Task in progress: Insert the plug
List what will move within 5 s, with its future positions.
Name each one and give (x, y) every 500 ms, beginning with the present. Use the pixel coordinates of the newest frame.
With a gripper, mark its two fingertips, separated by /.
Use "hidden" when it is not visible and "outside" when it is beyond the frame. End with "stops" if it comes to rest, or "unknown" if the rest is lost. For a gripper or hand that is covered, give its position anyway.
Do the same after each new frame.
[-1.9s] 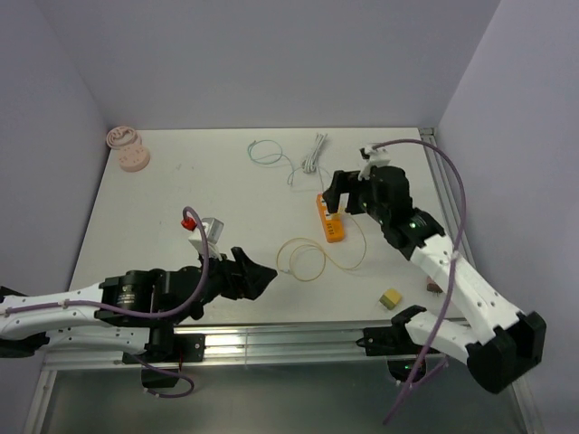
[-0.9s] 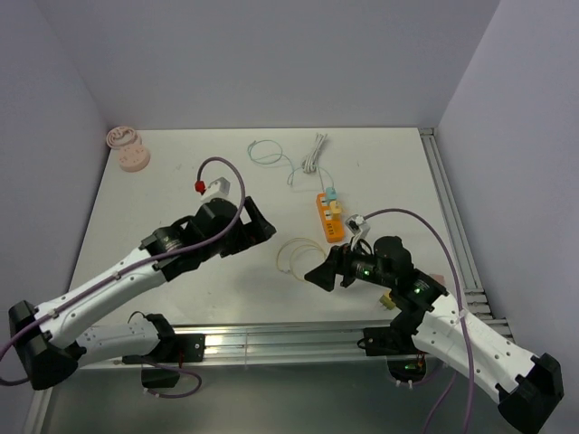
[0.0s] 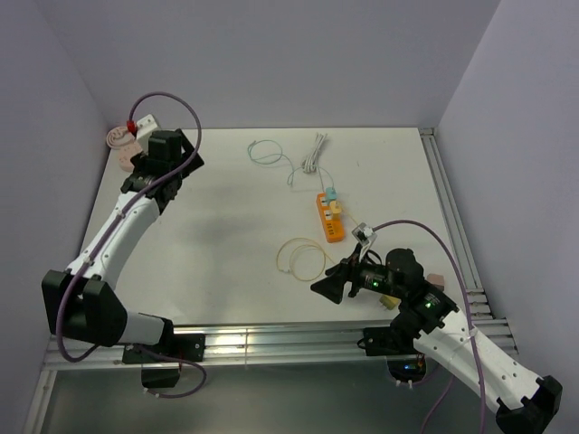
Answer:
round pink power socket: (134, 158) (134, 158) (134, 158) (134, 158) (133, 159) (132, 161) (131, 167) (139, 174) (152, 181) (164, 190) (168, 193)
robot's left gripper: (165, 173)/(191, 157) (106, 165)/(132, 151) (108, 147)/(131, 137) (113, 149)/(136, 140) (112, 148)/(136, 139) (113, 149)/(133, 143) (115, 156)/(132, 150) (121, 163)/(137, 157) (138, 172)/(150, 165) (149, 186)/(165, 175) (149, 171)/(169, 152)

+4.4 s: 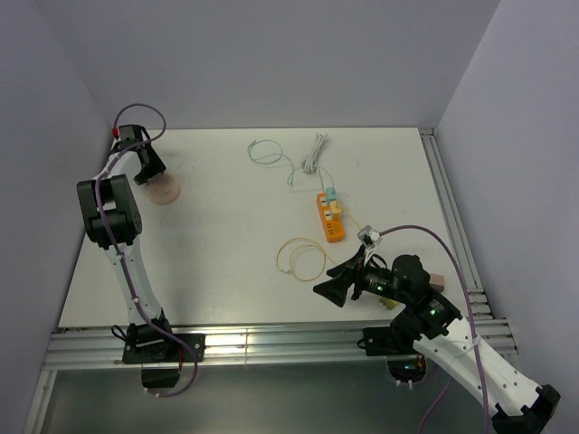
pink cube plug: (435, 283) (435, 283) (435, 283) (435, 283) (435, 283) (435, 283) (435, 283) (435, 283) (435, 281) (431, 258) (414, 236)
robot's left gripper: (148, 181)/(161, 173) (145, 179)/(166, 161) (199, 176)/(219, 165) (225, 219)/(241, 214) (223, 225)/(238, 226) (223, 234)/(238, 236) stops
robot's right gripper: (314, 287)/(326, 273) (313, 287)/(326, 273) (324, 258)/(347, 255) (357, 222)/(385, 233) (421, 214)/(435, 241) (441, 250)/(443, 275) (441, 256)/(443, 282) (438, 262)/(440, 288) (435, 268)/(437, 291) (432, 264)/(434, 279) (425, 222)/(430, 236)

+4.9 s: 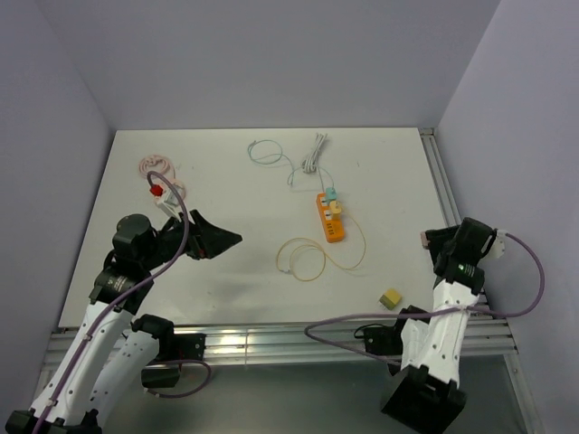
pink cube plug: (428, 240) (353, 220) (316, 222) (318, 228) (320, 234) (317, 236) (316, 236) (314, 236) (308, 239) (287, 239) (272, 246)
robot's left gripper: (226, 236)/(240, 236) (231, 233)/(245, 232) (264, 244)/(280, 247) (288, 238)/(310, 246) (302, 235)/(326, 246) (305, 234)/(325, 242) (308, 236)/(323, 242) (309, 236)/(319, 240) (304, 240)/(313, 244) (281, 238)/(288, 241) (265, 245)/(272, 249)
robot's right gripper: (430, 233)/(434, 248) (350, 206)/(360, 210) (314, 221)/(323, 223) (319, 225)/(326, 232) (320, 231)/(326, 240) (317, 234)/(323, 244) (317, 235)/(322, 245) (314, 235)/(319, 245) (309, 239)/(315, 247) (305, 237)/(316, 242) (302, 245)/(319, 240)

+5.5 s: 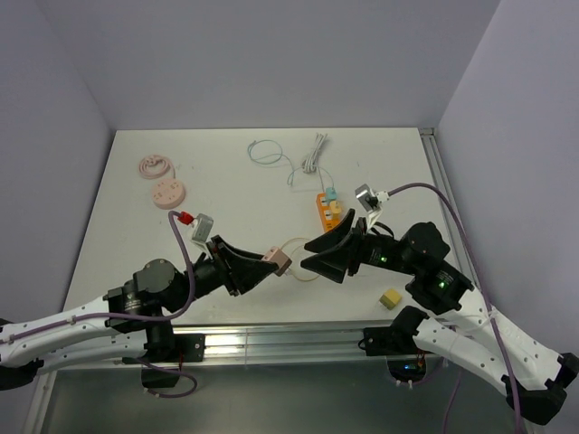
pink cube plug: (278, 261) (286, 261) (286, 261) (290, 268) (293, 278) (300, 291) (302, 298) (303, 300) (287, 273) (239, 219) (185, 181)
robot's left gripper: (273, 259)/(277, 263) (283, 259)/(286, 263) (284, 259)/(287, 263) (260, 247)/(279, 259) (277, 262)/(295, 286) (284, 275)/(299, 299) (294, 289)/(303, 309) (303, 298)/(306, 304) (293, 276)/(297, 280) (238, 213)/(245, 212) (173, 177)/(179, 173)
robot's right gripper: (300, 260)/(304, 245) (293, 265)/(293, 254) (293, 265)/(293, 258) (297, 269)/(298, 262) (301, 282)/(302, 275) (307, 294)/(307, 285) (309, 300)/(307, 291) (309, 302)/(307, 293) (307, 298)/(311, 272) (304, 266)/(324, 254) (302, 271)/(322, 260)

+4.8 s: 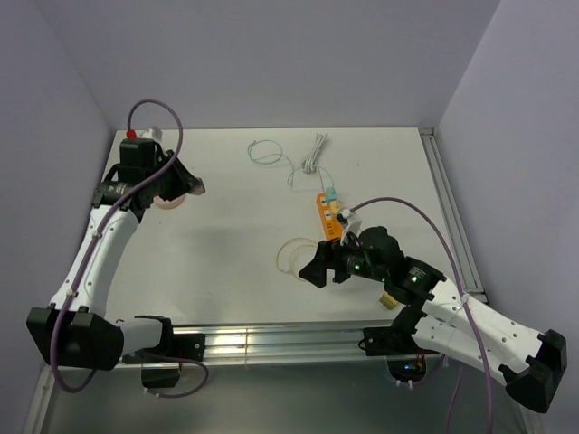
pink cube plug: (196, 186) (163, 169) (157, 173) (154, 185) (156, 189) (156, 191) (157, 193) (159, 195) (160, 197) stops
robot's left gripper: (192, 187)/(199, 183) (154, 172)/(160, 167) (152, 176)/(158, 173) (150, 183)/(156, 180) (153, 189)/(159, 186) (153, 190)/(159, 187) (155, 193)/(161, 189) (156, 196)/(161, 192) (156, 197)/(162, 193) (155, 197)/(161, 192) (160, 196)/(165, 192)

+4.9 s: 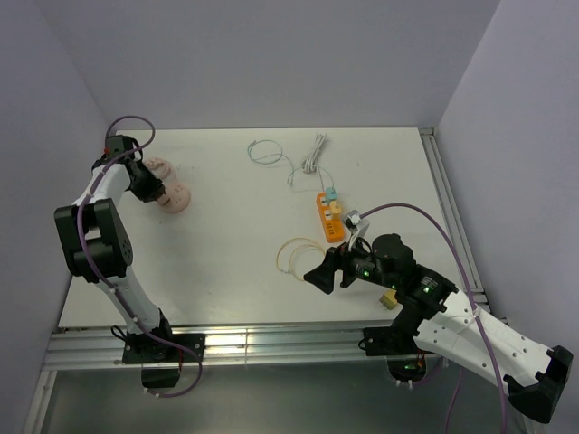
round pink power socket: (174, 198) (174, 198) (174, 198) (173, 198) (173, 199) (172, 197) (170, 195) (167, 193) stops
pink cube plug: (163, 197) (164, 196) (164, 196) (163, 197) (161, 198) (160, 196) (158, 193) (156, 190) stops
robot's left gripper: (159, 198)/(164, 193) (160, 196)/(165, 192) (159, 197)/(165, 192) (157, 198)/(162, 194) (157, 198)/(162, 194) (156, 197)/(161, 193) (155, 194)/(161, 191) (156, 192)/(162, 190) (150, 192)/(156, 189) (151, 192)/(157, 189) (144, 204)/(167, 195)

